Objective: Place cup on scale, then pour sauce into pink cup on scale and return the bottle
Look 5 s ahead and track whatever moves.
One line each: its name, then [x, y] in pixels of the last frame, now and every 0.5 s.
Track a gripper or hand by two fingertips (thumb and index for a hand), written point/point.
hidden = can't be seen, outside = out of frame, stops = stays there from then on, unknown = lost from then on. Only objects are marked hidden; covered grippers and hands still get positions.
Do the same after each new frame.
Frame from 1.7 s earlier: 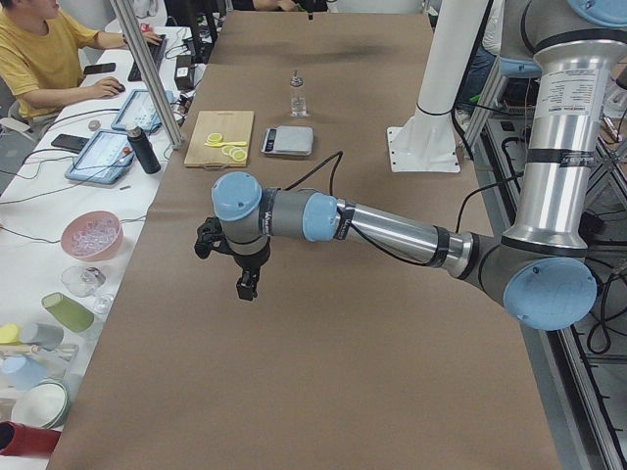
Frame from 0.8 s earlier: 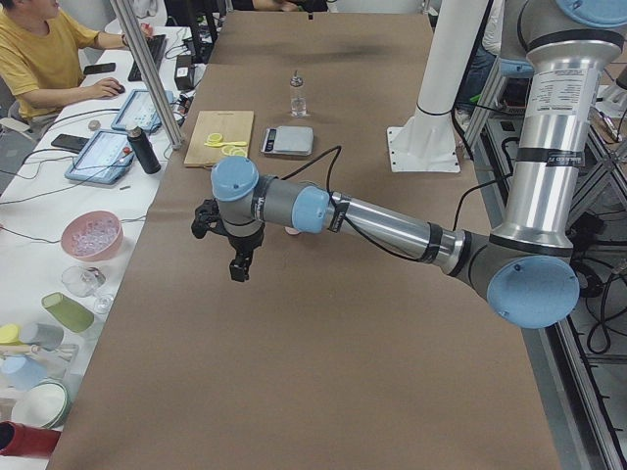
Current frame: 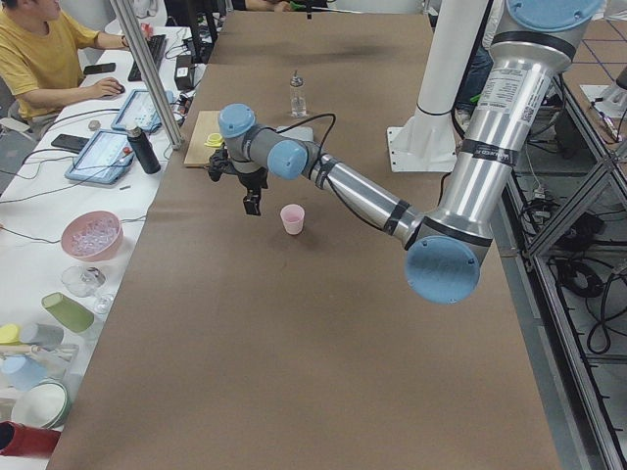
pink cup: [293, 219] [293, 219] [293, 219] [293, 219] [293, 219] [293, 219] [293, 216] [291, 200] [289, 184] [291, 163] [294, 139]
hand on the left: [114, 84]/[123, 87] [114, 84]/[123, 87] [114, 84]/[123, 87] [114, 84]/[123, 87] [114, 84]/[123, 87] [114, 84]/[123, 87] [111, 83]/[121, 86] [98, 74]/[107, 78] [85, 65]/[94, 71] outside outside
hand on the right: [146, 36]/[152, 32] [146, 36]/[152, 32] [146, 36]/[152, 32] [146, 36]/[152, 32] [146, 36]/[152, 32] [146, 36]/[152, 32] [143, 37]/[149, 33] [126, 40]/[132, 36] [108, 43]/[115, 38] [104, 46]/[111, 41] [106, 49]/[112, 44]
robot's left gripper: [256, 215]/[263, 191] [266, 220]/[272, 197] [274, 230]/[280, 208] [280, 233]/[286, 210] [287, 232]/[292, 212] [290, 232]/[294, 216] [290, 230]/[293, 221] [292, 223]/[292, 223] [289, 195]/[289, 195] [294, 156]/[294, 156] [302, 132]/[302, 132]

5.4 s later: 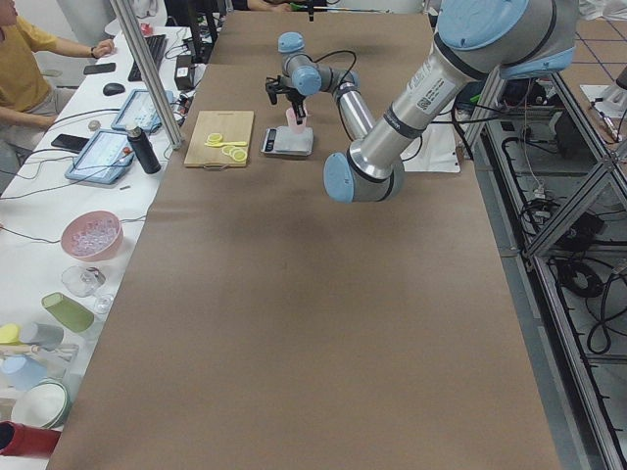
hand on the right: [107, 52]/[114, 47] [84, 79]/[91, 77] [74, 91]/[81, 89] [71, 91]/[79, 91] [66, 89]/[74, 89] [43, 60]/[51, 59] [39, 65]/[46, 64] [40, 82]/[47, 81] [39, 87]/[46, 85] outside outside
robot's left gripper: [300, 125]/[300, 125] [296, 128]/[296, 128] [298, 130]/[298, 130] [298, 128]/[296, 124] [299, 132]/[295, 116] [288, 140]/[288, 122] [260, 164]/[267, 144] [245, 183]/[255, 162] [238, 206]/[252, 184] [238, 215]/[253, 194] [236, 218]/[252, 197]
robot's right gripper: [314, 21]/[314, 13] [315, 22]/[314, 13] [314, 21]/[314, 13] [314, 21]/[313, 12] [312, 21]/[312, 12] [300, 16]/[297, 7] [300, 15]/[295, 6] [304, 31]/[297, 26] [306, 40]/[296, 34] [304, 50]/[293, 42] [313, 69]/[302, 59]

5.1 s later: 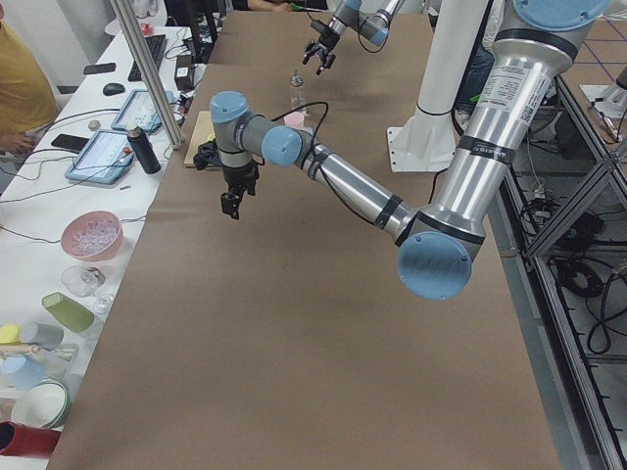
robot's right gripper: [317, 73]/[305, 63] [325, 86]/[313, 75] [325, 91]/[313, 80] [323, 91]/[311, 80] [319, 91]/[309, 82] [315, 94]/[306, 84] [311, 99]/[302, 89] [310, 100]/[301, 90] [307, 98]/[298, 88] [304, 101]/[296, 91] [303, 105]/[294, 94]

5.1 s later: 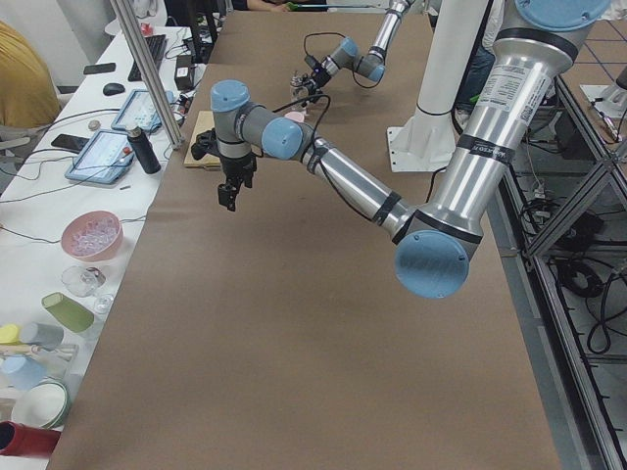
clear glass sauce bottle: [298, 96] [298, 96] [298, 96] [297, 96] [297, 96] [296, 94] [296, 91] [295, 87] [297, 78] [300, 69] [300, 66]
hand on the right: outside outside outside outside [59, 106]/[68, 103] [46, 90]/[52, 86] [23, 63]/[25, 57] [2, 39]/[0, 30] [2, 46]/[0, 37] [3, 54]/[0, 45] [3, 55]/[0, 46]
robot's left gripper: [232, 210]/[248, 189] [232, 210]/[248, 189] [232, 210]/[248, 189] [232, 211]/[248, 190] [232, 211]/[248, 190] [232, 212]/[248, 191] [232, 213]/[248, 192] [232, 215]/[247, 193] [231, 217]/[247, 195] [222, 238]/[242, 216] [223, 270]/[245, 247]
robot's right gripper: [302, 105]/[294, 95] [301, 109]/[293, 98] [299, 109]/[291, 98] [298, 108]/[290, 98] [296, 107]/[290, 99] [296, 106]/[290, 99] [295, 103]/[289, 96] [294, 99]/[288, 91] [299, 85]/[293, 75] [302, 77]/[295, 64] [301, 77]/[294, 63]

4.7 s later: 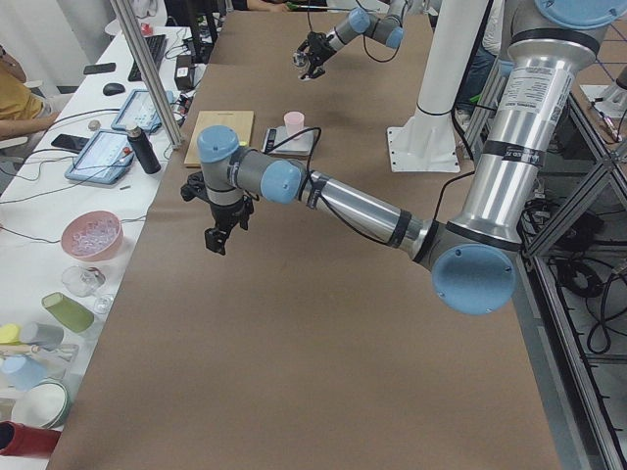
clear glass sauce bottle: [301, 65] [299, 67] [297, 70] [294, 73] [290, 77] [287, 82] [286, 87] stops
hand on the right: [3, 57]/[0, 48] [3, 54]/[0, 45] [4, 51]/[0, 42] [16, 60]/[15, 54] [39, 80]/[43, 78] [56, 94]/[64, 96] [57, 92]/[65, 94] [42, 102]/[50, 107] [36, 104]/[43, 110] [32, 105]/[40, 110] [28, 106]/[36, 110]
robot's left gripper: [222, 252]/[243, 229] [223, 279]/[245, 255] [227, 292]/[249, 267] [228, 297]/[251, 271] [230, 300]/[253, 274] stops
robot's right gripper: [301, 78]/[295, 64] [301, 78]/[294, 64] [299, 80]/[291, 66] [291, 85]/[284, 71] [288, 85]/[281, 71] [287, 86]/[279, 72] [286, 90]/[279, 76] stops

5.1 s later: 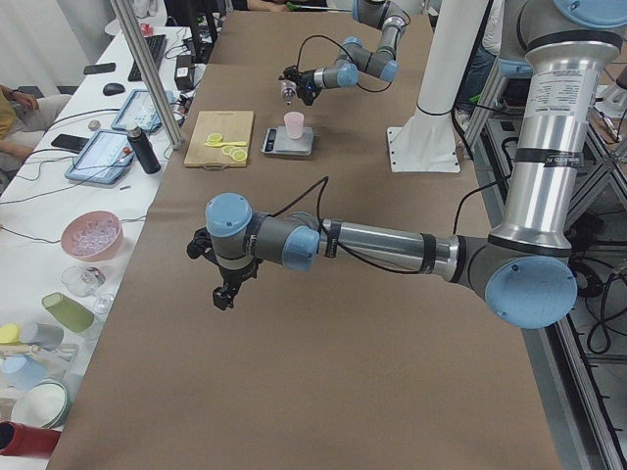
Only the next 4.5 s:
clear glass sauce bottle: [288, 90] [287, 90] [286, 90] [285, 90] [284, 89] [283, 89] [284, 89] [286, 91] [290, 92] [294, 77]
hand on the left: outside outside outside [18, 81]/[30, 78] [12, 125]/[19, 128] [7, 156]/[11, 163] [5, 155]/[8, 161] stops
hand on the right: [27, 106]/[35, 110] [35, 106]/[43, 110] [42, 106]/[51, 110] [48, 106]/[56, 109] [46, 104]/[54, 108] stops
robot's left gripper: [230, 305]/[252, 278] [230, 305]/[252, 278] [230, 306]/[252, 278] [230, 307]/[252, 280] [230, 309]/[252, 281] [230, 309]/[251, 281] [229, 309]/[250, 281] [226, 306]/[247, 278] [224, 302]/[245, 273] [218, 295]/[240, 267]
robot's right gripper: [288, 90]/[280, 78] [288, 89]/[280, 78] [286, 88]/[278, 77] [285, 88]/[277, 77] [284, 87]/[276, 76] [283, 85]/[275, 75] [283, 86]/[275, 74] [285, 93]/[277, 80] [289, 104]/[282, 90] [296, 86]/[288, 73]

